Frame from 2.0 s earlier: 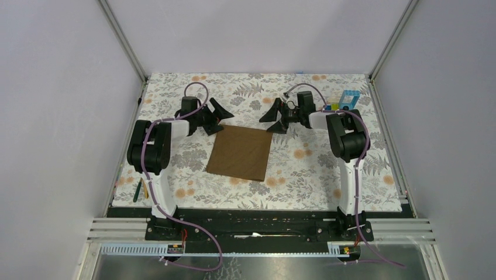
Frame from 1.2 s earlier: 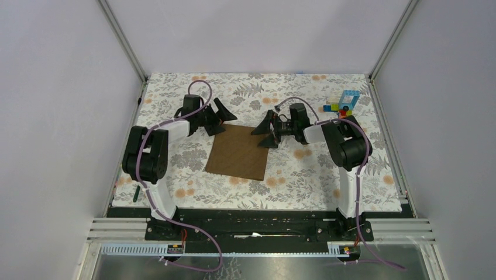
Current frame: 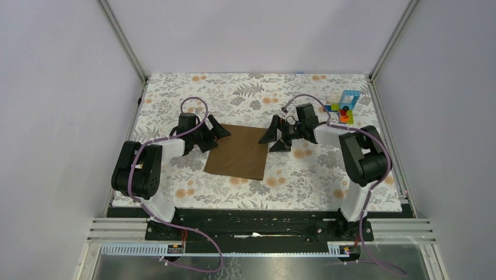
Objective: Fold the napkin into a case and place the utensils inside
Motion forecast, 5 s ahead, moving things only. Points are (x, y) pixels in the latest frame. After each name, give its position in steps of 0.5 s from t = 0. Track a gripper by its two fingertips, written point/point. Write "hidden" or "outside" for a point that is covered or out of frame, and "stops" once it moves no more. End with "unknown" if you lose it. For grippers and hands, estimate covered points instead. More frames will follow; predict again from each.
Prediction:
brown napkin: (237, 152) (237, 152) (237, 152) (237, 153) (238, 153) (240, 153) (256, 155) (259, 162) (259, 164) (257, 158) (257, 157)
robot's left gripper: (217, 144)/(229, 134) (216, 145)/(229, 134) (216, 144)/(229, 134) (205, 147)/(219, 136) (201, 174)/(215, 165) (209, 172)/(214, 170) (245, 185)/(249, 183) (250, 196)/(269, 193) (218, 164)/(237, 160) (216, 166)/(234, 161) (223, 175)/(233, 171)
robot's right gripper: (258, 143)/(268, 150) (249, 170)/(259, 176) (250, 174)/(261, 177) (252, 178)/(265, 180) (254, 174)/(268, 173) (255, 175)/(270, 174) (275, 159)/(292, 163) (292, 160)/(310, 165) (282, 157)/(295, 163) (273, 133)/(286, 138) (282, 151)/(299, 155)

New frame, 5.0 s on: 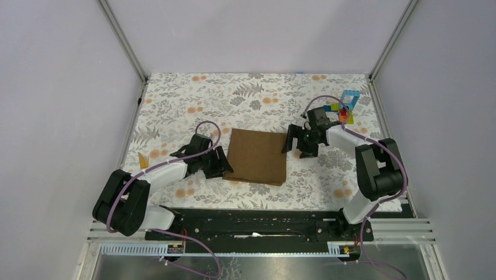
brown napkin: (257, 157) (263, 159) (266, 162) stops
robot's left gripper: (223, 175)/(233, 171) (238, 185)/(244, 183) (249, 195)/(257, 192) (249, 197)/(250, 196) stops
robot's right gripper: (282, 152)/(299, 156) (283, 159)/(299, 163) (291, 160)/(309, 163) (293, 164)/(306, 167) (292, 168)/(305, 171) (293, 169)/(303, 171) stops

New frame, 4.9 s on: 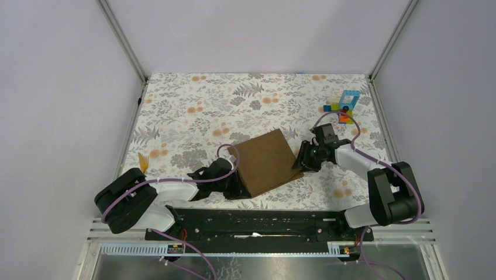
robot's left gripper: (249, 196)/(250, 196) (249, 196)/(250, 196) (249, 196)/(250, 196) (250, 197)/(251, 196) (249, 197)/(253, 196) (232, 200)/(239, 198) (222, 186)/(230, 183) stops
robot's right gripper: (293, 167)/(300, 170) (296, 167)/(300, 169) (298, 167)/(298, 167) (276, 162)/(276, 162) (247, 155)/(247, 155) (242, 150)/(242, 150) (236, 150)/(236, 150) (233, 151)/(233, 151) (231, 152)/(232, 152) (230, 148)/(231, 149) (226, 145)/(236, 148)

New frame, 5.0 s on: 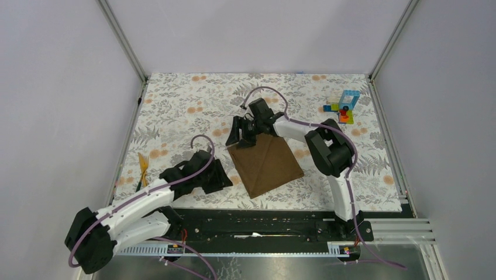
robot's left gripper: (222, 187)/(232, 183) (236, 160)/(243, 156) (238, 156)/(244, 154) (237, 147)/(245, 144) (238, 151)/(245, 148) (236, 147)/(244, 145) (232, 147)/(238, 144) (231, 143)/(240, 140) (234, 150)/(241, 147) stops
robot's right gripper: (226, 145)/(236, 147) (249, 131)/(256, 134) (256, 135)/(262, 136) (257, 127)/(265, 129) (264, 131)/(271, 133) (263, 126)/(273, 128) (266, 128)/(276, 130) (264, 119)/(276, 123) (241, 167)/(245, 169) (246, 179)/(250, 181) (245, 186)/(249, 188)

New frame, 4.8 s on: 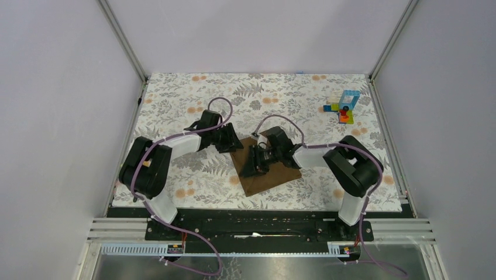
robot's left gripper: (236, 150)/(243, 147) (234, 152)/(241, 149) (235, 152)/(242, 148) (232, 149)/(241, 146) (231, 152)/(239, 149) (226, 143)/(239, 139) (249, 173)/(257, 171) (239, 172)/(251, 171) (191, 149)/(209, 137) (180, 153)/(197, 139) (180, 153)/(197, 139)
robot's right gripper: (239, 175)/(244, 176) (245, 184)/(249, 186) (238, 183)/(242, 184) (238, 181)/(242, 183) (239, 196)/(243, 197) (237, 150)/(248, 150) (259, 125)/(269, 128) (264, 136)/(277, 138) (243, 186)/(255, 180) (240, 191)/(248, 186) (242, 191)/(247, 187)

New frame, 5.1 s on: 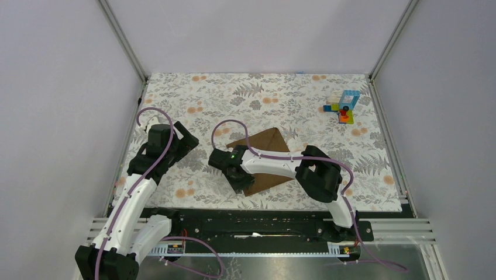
brown napkin: (263, 161) (263, 161) (263, 161) (261, 161) (260, 161) (260, 161) (258, 161) (230, 160) (191, 162) (216, 169) (223, 163)
robot's left gripper: (180, 154)/(197, 139) (180, 154)/(196, 140) (187, 158)/(203, 144) (218, 169)/(225, 154) (226, 164)/(232, 153) (230, 157)/(233, 151) (230, 155)/(231, 153) (206, 137)/(206, 137) (209, 126)/(209, 126) (243, 141)/(243, 141) (238, 128)/(253, 124)
robot's right gripper: (241, 191)/(248, 187) (244, 192)/(250, 189) (249, 189)/(249, 189) (248, 186)/(248, 186) (249, 184)/(249, 184) (249, 183)/(249, 183) (249, 183)/(249, 183) (222, 184)/(222, 184) (209, 173)/(209, 173) (248, 182)/(248, 182) (254, 182)/(264, 181)

